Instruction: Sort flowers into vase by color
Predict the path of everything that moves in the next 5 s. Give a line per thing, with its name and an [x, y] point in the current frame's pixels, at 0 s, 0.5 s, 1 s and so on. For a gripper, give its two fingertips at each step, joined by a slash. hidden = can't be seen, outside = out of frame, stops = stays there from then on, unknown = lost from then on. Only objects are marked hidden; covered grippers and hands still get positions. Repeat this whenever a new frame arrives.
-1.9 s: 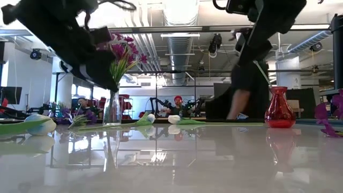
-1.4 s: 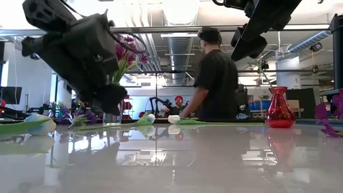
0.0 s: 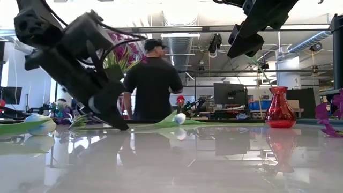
blue and white tulip: [146, 124] [143, 126] [143, 127] [143, 127] [155, 123] [164, 93] [144, 23] [145, 13] [150, 17] [153, 20] hidden
robot's left gripper: [125, 129]/[125, 129] [116, 134]/[116, 134] [135, 112]/[140, 113] [153, 123]/[159, 126] [153, 134]/[153, 134] [156, 91]/[156, 91] [152, 8]/[152, 8] outside outside outside [173, 11]/outside
robot's right gripper: [244, 36]/[232, 54] [244, 36]/[232, 54] [244, 36]/[232, 53] [243, 35]/[231, 53] [242, 33]/[230, 51] [255, 23]/[239, 45] [222, 2]/[211, 22] outside outside outside outside

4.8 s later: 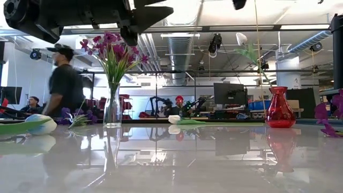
blue and white tulip: hidden [252, 29] [264, 30] [277, 31] [276, 33] [274, 38] [275, 47] [281, 46] [288, 47] [292, 47] [292, 47]
red glass vase: [280, 109] [280, 109] [280, 109] [280, 109] [280, 109] [280, 109] [280, 109] [280, 109] [280, 109] [274, 109] [271, 109]
robot's left gripper: [173, 8]/outside [173, 18]/[175, 6] [173, 23]/[176, 12] [173, 28]/[177, 17] [173, 28]/[177, 17] [173, 28]/[177, 17] [173, 30]/[177, 19] [173, 38]/[178, 28] [156, 56]/[161, 49] [104, 65]/[108, 59] [95, 63]/[99, 57]
robot's right gripper: outside [248, 11]/[248, 12] [267, 12]/[267, 12] [270, 17]/[270, 17] [269, 23]/[269, 23] [266, 27]/[267, 27] [265, 25]/[269, 27] [274, 29]/[279, 34] [284, 32]/[289, 38] [295, 33]/[299, 41] [294, 31]/[298, 40]

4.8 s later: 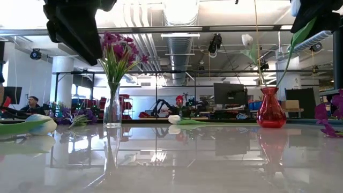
blue and white tulip: [293, 47] [290, 46] [294, 47] [299, 48] [303, 49] stops
blue and white tulip: [27, 127] [27, 127] [27, 127] [27, 127] [27, 127] [27, 127] [27, 127] [27, 127] [37, 112] [53, 87] [70, 62]
robot's left gripper: [95, 64]/[99, 57] [95, 64]/[99, 58] [94, 64]/[98, 58] [93, 64]/[97, 58] [75, 66]/[79, 59] outside/[3, 68] outside outside outside outside outside
robot's right gripper: [294, 33]/[298, 41] [292, 23]/[296, 33] [295, 20]/[299, 31] [299, 14]/[304, 24] [287, 1]/[292, 12] [280, 3]/[284, 12] [278, 6]/[281, 15] [278, 6]/[281, 15] [278, 7]/[281, 15] stops

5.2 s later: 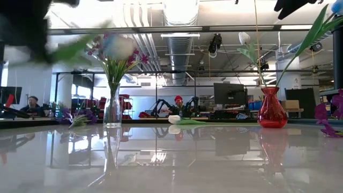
blue and white tulip: [76, 53] [128, 44] [180, 35] [211, 29] [212, 29] [215, 26] [232, 23] [256, 26] [270, 31] [268, 34] [266, 35]
robot's left gripper: [50, 65]/[50, 65] outside outside outside outside outside outside outside stops
robot's right gripper: [278, 11]/[280, 18] [267, 6]/[268, 14] outside/[237, 0] outside outside outside outside [261, 5]/[261, 5] [264, 20]/[264, 20] [260, 25]/[260, 25] [260, 26]/[260, 26]

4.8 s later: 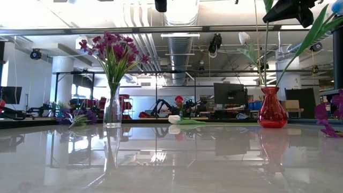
blue and white tulip: [267, 34] [264, 35] [261, 36] [262, 38] [244, 55] [240, 55] stops
robot's left gripper: outside outside outside outside outside outside [145, 28]/[149, 18] [101, 64]/[107, 61] [84, 66]/[91, 64] [66, 86]/[78, 87] [64, 108]/[78, 111]
robot's right gripper: [260, 25]/[260, 25] [257, 29]/[257, 29] [257, 30]/[257, 30] [258, 32]/[258, 32] [257, 31]/[261, 35] [254, 14]/[259, 22] outside outside outside/[272, 3] [267, 1]/[270, 9] [265, 4]/[267, 11]

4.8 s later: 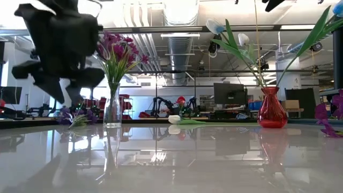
dark purple flower bunch: [77, 118] [77, 118] [77, 118] [78, 119] [80, 119] [81, 113] [105, 87] [160, 3] hidden hidden hidden
robot's left gripper: [64, 102]/[76, 103] [66, 111]/[81, 114] [64, 122]/[79, 123] [65, 125]/[72, 125] [65, 125]/[65, 125] [47, 115]/[47, 115] [44, 90]/[44, 90] [111, 9]/[111, 9] outside outside outside
robot's right gripper: [266, 4]/[268, 11] [265, 4]/[267, 11] [265, 4]/[267, 11] [265, 4]/[267, 11] [265, 4]/[267, 11] [265, 4]/[267, 11] [265, 4]/[267, 11] outside/[253, 3] outside outside outside

